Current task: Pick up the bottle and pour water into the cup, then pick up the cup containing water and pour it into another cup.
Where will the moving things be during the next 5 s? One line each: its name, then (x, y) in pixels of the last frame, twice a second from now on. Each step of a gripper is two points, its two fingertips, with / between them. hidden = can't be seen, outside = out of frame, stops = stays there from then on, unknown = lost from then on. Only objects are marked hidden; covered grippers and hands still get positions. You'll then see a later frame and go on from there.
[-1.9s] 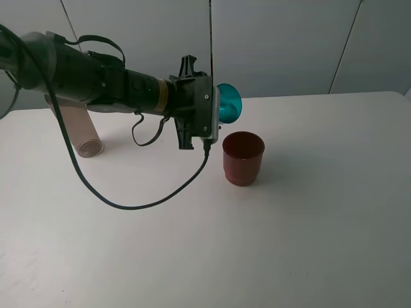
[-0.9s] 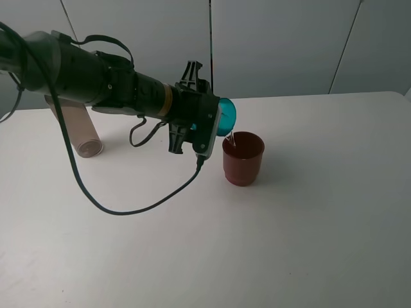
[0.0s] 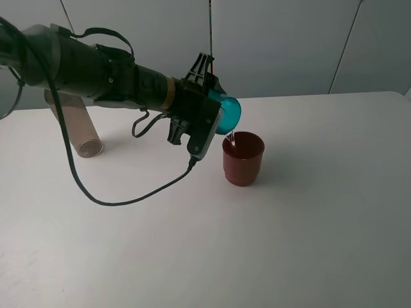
teal translucent cup: (220, 112) (225, 104) (229, 100) (230, 100) (232, 100) (233, 101) (238, 104) (237, 85) (227, 78) (202, 97) (176, 117)
black robot gripper: (216, 132)/(227, 94) (220, 123)/(232, 85) (222, 118)/(236, 80) (222, 117)/(239, 79) (222, 117)/(242, 79) (223, 116)/(245, 79) (226, 116)/(252, 81) (233, 104)/(242, 65) (232, 100)/(225, 61) (214, 115)/(199, 85) (197, 130)/(172, 108)

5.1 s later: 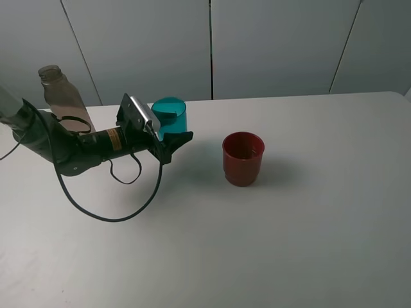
teal translucent cup: (170, 121) (168, 132) stops
black robot gripper: (193, 134)/(166, 114) (190, 142)/(164, 123) (191, 146)/(165, 127) (192, 148)/(163, 126) (185, 101)/(157, 81) (181, 69)/(154, 51) outside outside outside outside outside

